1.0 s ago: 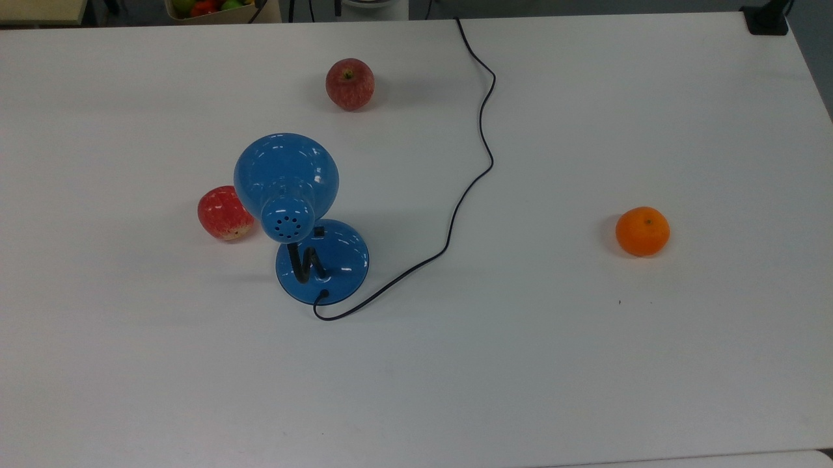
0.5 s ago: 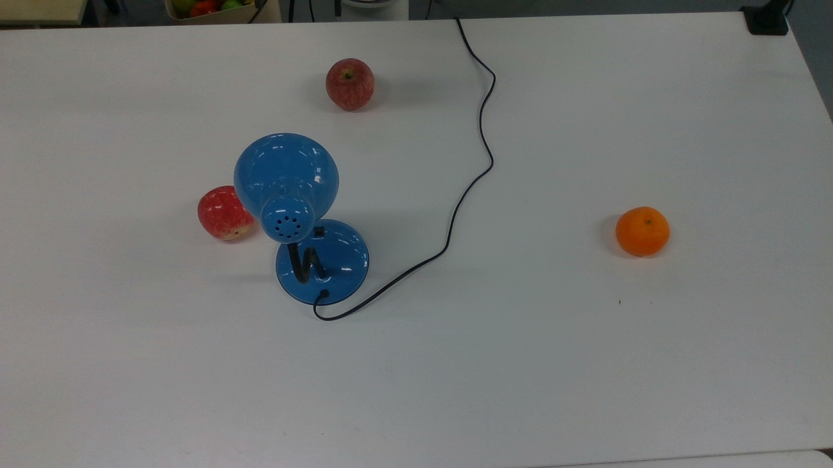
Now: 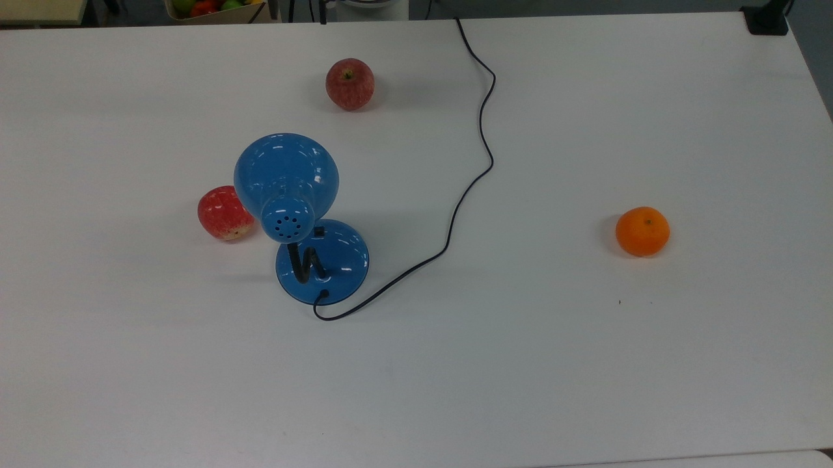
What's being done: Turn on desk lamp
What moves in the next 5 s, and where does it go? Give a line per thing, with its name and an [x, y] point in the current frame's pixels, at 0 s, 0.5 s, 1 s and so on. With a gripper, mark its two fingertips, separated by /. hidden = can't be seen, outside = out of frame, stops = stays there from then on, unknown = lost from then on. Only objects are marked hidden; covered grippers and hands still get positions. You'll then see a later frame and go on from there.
black robot gripper: [273, 17]/[323, 22] [293, 23]/[302, 25] [298, 53]/[305, 53] [307, 122]/[313, 122] [309, 186]/[316, 186] [311, 219]/[317, 219] [314, 229]/[320, 229] [314, 232]/[320, 233] [312, 235]/[319, 237] stops

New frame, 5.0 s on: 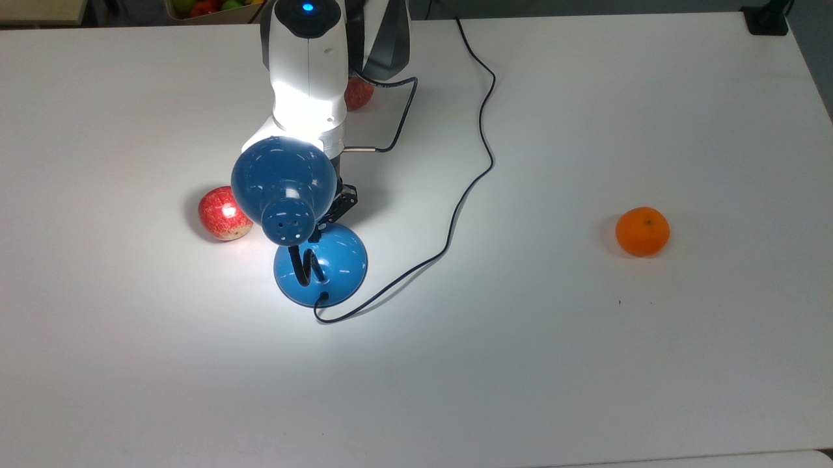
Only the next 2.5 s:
black robot gripper: [310, 239]/[316, 241] [310, 240]/[316, 242] [301, 191]/[308, 191] [295, 100]/[302, 100] [300, 17]/[308, 17] outside

